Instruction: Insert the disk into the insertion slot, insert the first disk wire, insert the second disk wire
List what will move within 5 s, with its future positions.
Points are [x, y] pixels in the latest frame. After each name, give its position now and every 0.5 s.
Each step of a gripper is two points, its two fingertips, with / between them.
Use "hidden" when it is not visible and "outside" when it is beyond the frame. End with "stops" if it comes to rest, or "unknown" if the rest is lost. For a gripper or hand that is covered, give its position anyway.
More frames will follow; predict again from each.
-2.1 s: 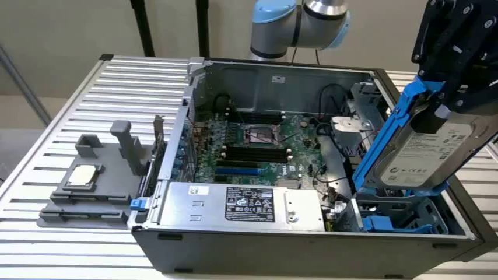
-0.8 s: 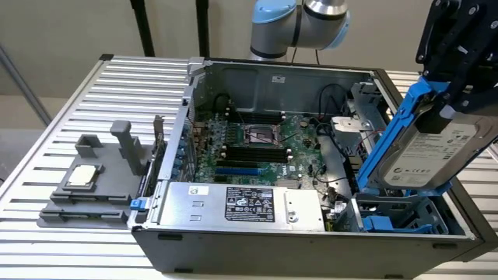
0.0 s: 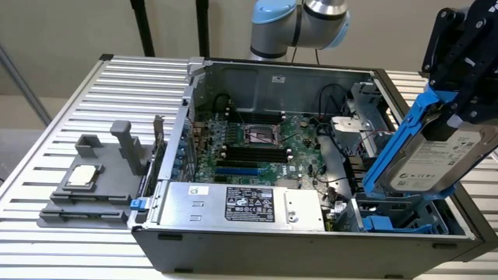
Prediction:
hard disk in blue caddy: [438, 149] [437, 156] [437, 163] [435, 167] [434, 170] [434, 171] [434, 172] stops
gripper: [423, 120]/[434, 135] [422, 127]/[433, 143] [423, 135]/[434, 152] [421, 141]/[432, 158] [421, 144]/[431, 161] [421, 145]/[432, 163] [420, 146]/[430, 163] [420, 146]/[430, 163] [419, 147]/[429, 164] stops

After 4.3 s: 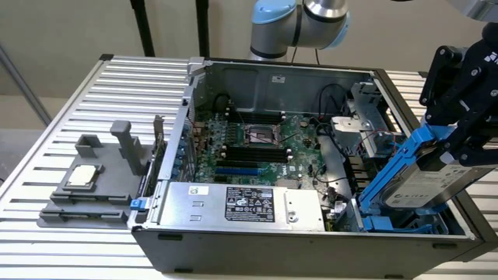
hard disk in blue caddy: [432, 173] [431, 174] [431, 175] [431, 176] [430, 177] [429, 178] [428, 179] [428, 180] [427, 181] stops
gripper: [418, 147]/[428, 164] [417, 148]/[427, 165] [417, 149]/[426, 166] [418, 151]/[427, 168] [417, 152]/[427, 169] [416, 153]/[425, 170] [415, 154]/[423, 171] [414, 155]/[422, 172] [413, 156]/[422, 173] stops

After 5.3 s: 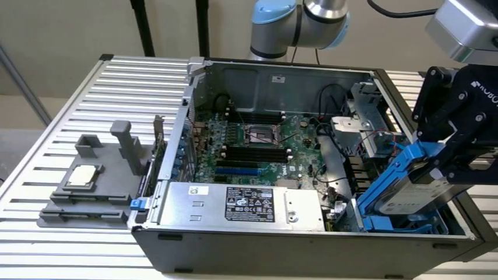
hard disk in blue caddy: [425, 184] [424, 185] [422, 187] [419, 191] [416, 194] stops
gripper: [410, 161]/[419, 177] [409, 162]/[417, 179] [407, 163]/[416, 180] [406, 164]/[415, 181] [404, 162]/[416, 185] [404, 162]/[416, 185] [403, 164]/[414, 186] [403, 168]/[412, 184] [403, 166]/[411, 182] [402, 163]/[410, 180] [399, 162]/[407, 179]

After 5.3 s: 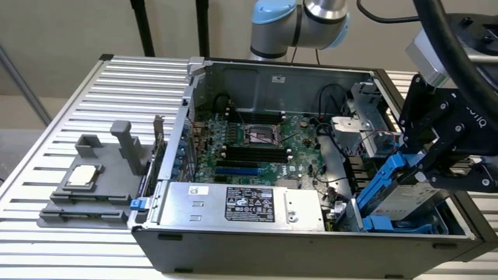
hard disk in blue caddy: [412, 193] [394, 211] [383, 222] stops
gripper: [397, 162]/[405, 178] [396, 160]/[405, 180] [395, 159]/[405, 181] [397, 158]/[408, 180] [398, 158]/[409, 179] [399, 158]/[409, 179] [398, 158]/[409, 179] [400, 158]/[410, 180] [414, 160]/[425, 182] [428, 164]/[440, 185] [436, 168]/[448, 189]

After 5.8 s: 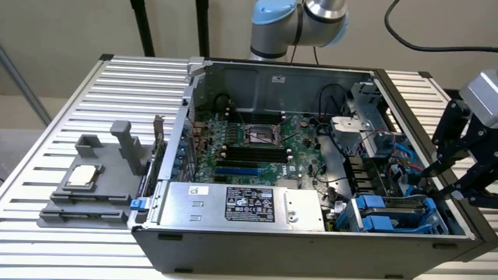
gripper: [428, 175]/[439, 195] [417, 177]/[428, 198] [411, 178]/[421, 198] [405, 172]/[419, 198] [401, 168]/[415, 196] [396, 168]/[410, 196] [401, 174]/[415, 202] [410, 179]/[425, 209] [417, 181]/[433, 211] stops

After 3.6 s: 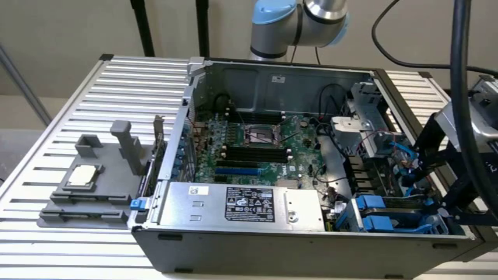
gripper: [412, 180]/[427, 210] [418, 181]/[433, 211] [419, 183]/[435, 213] [419, 184]/[434, 213] [420, 188]/[431, 209] [421, 193]/[428, 205] [422, 195]/[427, 203] [423, 196]/[426, 202] [422, 196]/[426, 202] [420, 193]/[427, 204] [420, 192]/[426, 203]

